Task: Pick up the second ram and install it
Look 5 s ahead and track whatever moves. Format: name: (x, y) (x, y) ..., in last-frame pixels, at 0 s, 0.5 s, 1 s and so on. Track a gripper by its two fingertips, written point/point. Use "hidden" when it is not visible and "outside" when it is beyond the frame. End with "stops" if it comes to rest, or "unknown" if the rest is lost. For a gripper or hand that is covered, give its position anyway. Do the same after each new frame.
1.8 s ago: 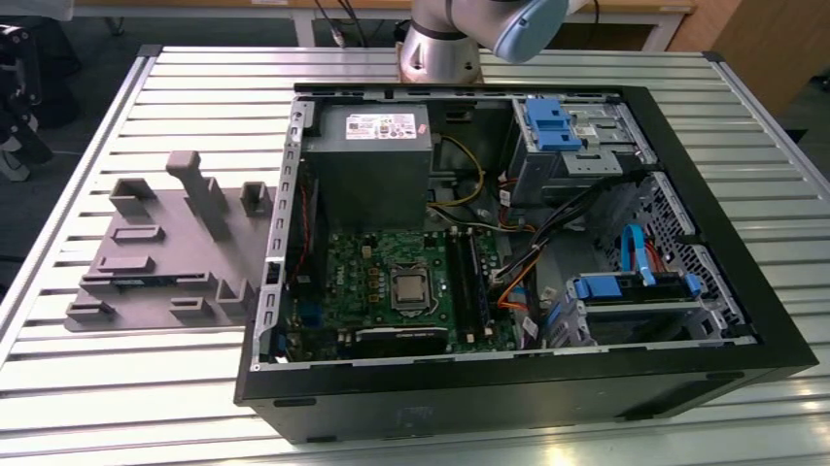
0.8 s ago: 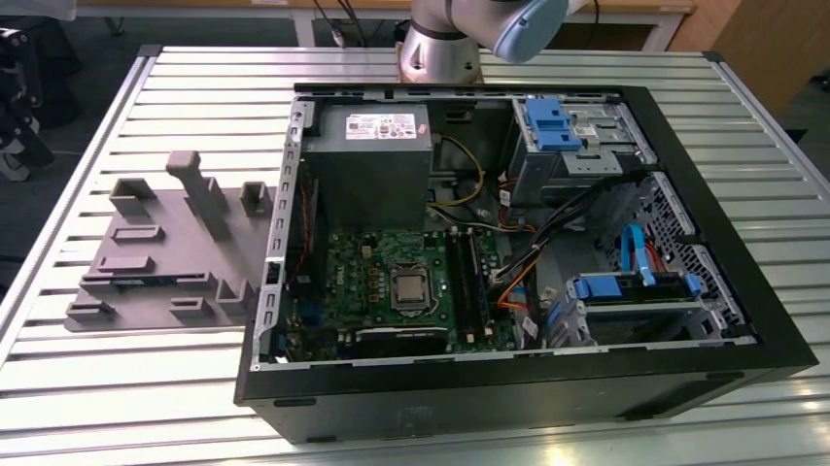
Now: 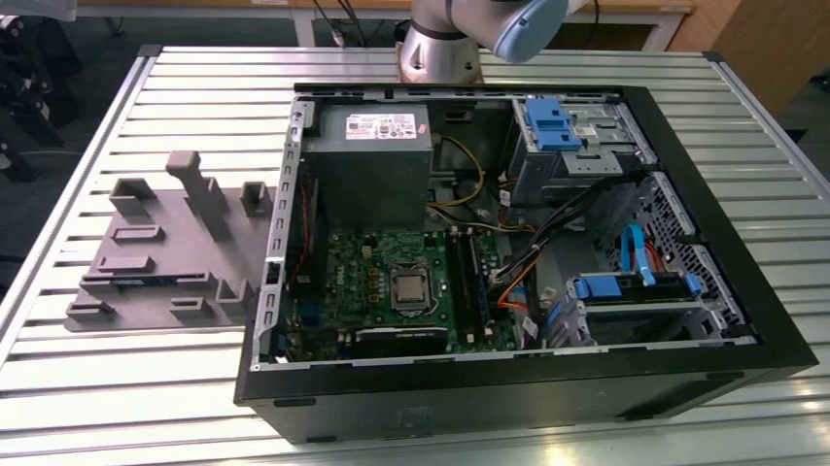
gripper: (48, 152)/(29, 178) (52, 144)/(22, 184) (54, 147)/(25, 187) (58, 150)/(29, 190) (60, 153)/(32, 193) (62, 155)/(34, 195) (64, 157)/(36, 196) (65, 158)/(38, 198) stops

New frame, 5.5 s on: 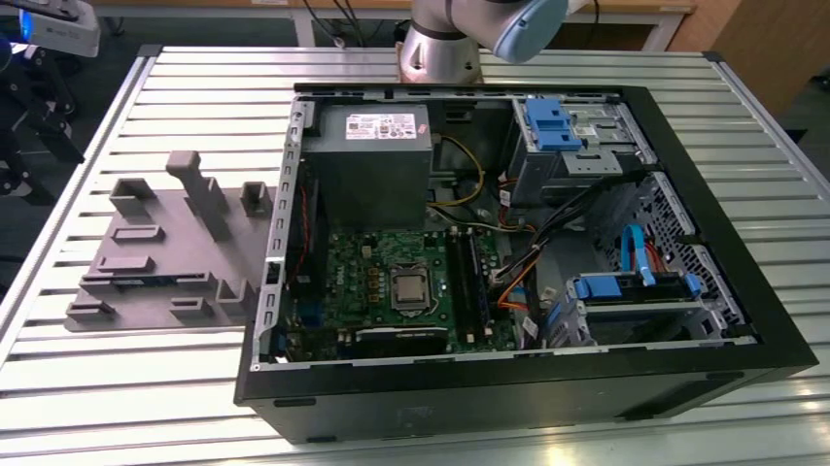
gripper: (71, 165)/(45, 204) (73, 167)/(47, 207) (76, 170)/(50, 209) (77, 177)/(57, 210) (80, 180)/(60, 212) (84, 184)/(64, 216) (87, 187)/(67, 220) (89, 191)/(70, 223) stops

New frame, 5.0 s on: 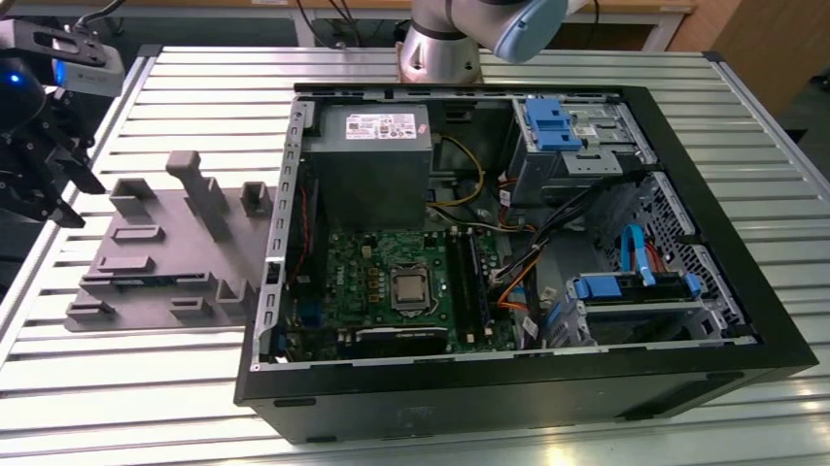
gripper: (93, 195)/(74, 227) (93, 196)/(74, 228) (96, 203)/(78, 236) (99, 209)/(82, 241) (102, 212)/(85, 244) (105, 216)/(89, 248) (108, 221)/(93, 253) (111, 226)/(96, 258) (113, 231)/(99, 263) stops

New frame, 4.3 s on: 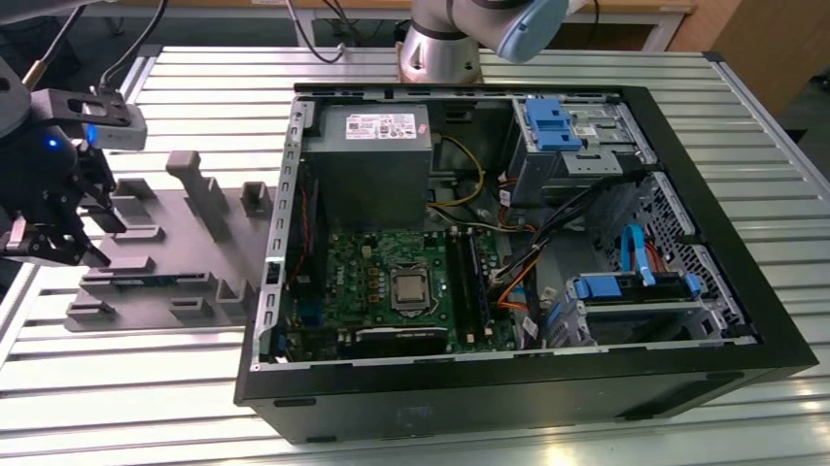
gripper: (115, 234)/(100, 266) (115, 235)/(101, 267) (116, 236)/(101, 268) (116, 236)/(101, 268) (116, 237)/(102, 269) (119, 240)/(105, 272) (124, 244)/(110, 275) (127, 248)/(113, 279) (131, 251)/(117, 282) (134, 254)/(121, 285) (136, 257)/(123, 288)

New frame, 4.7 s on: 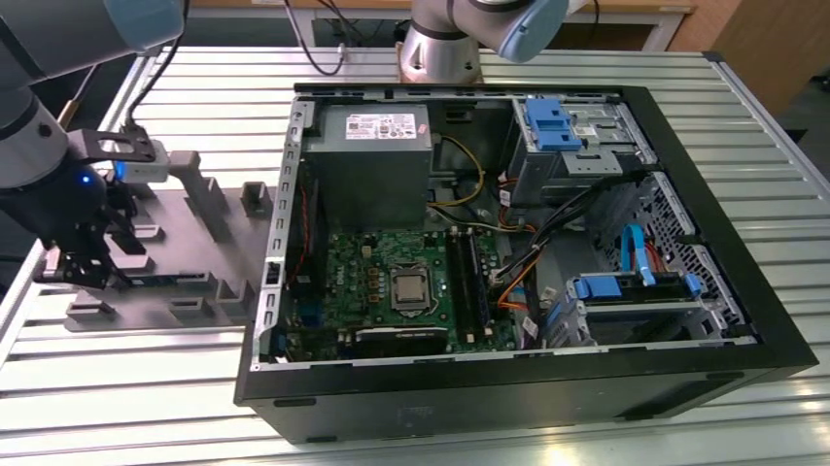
gripper: (135, 255)/(122, 286) (136, 258)/(124, 288) (137, 262)/(127, 287) (137, 265)/(128, 287) (138, 268)/(130, 287) (139, 270)/(132, 289) (140, 272)/(133, 290) stops

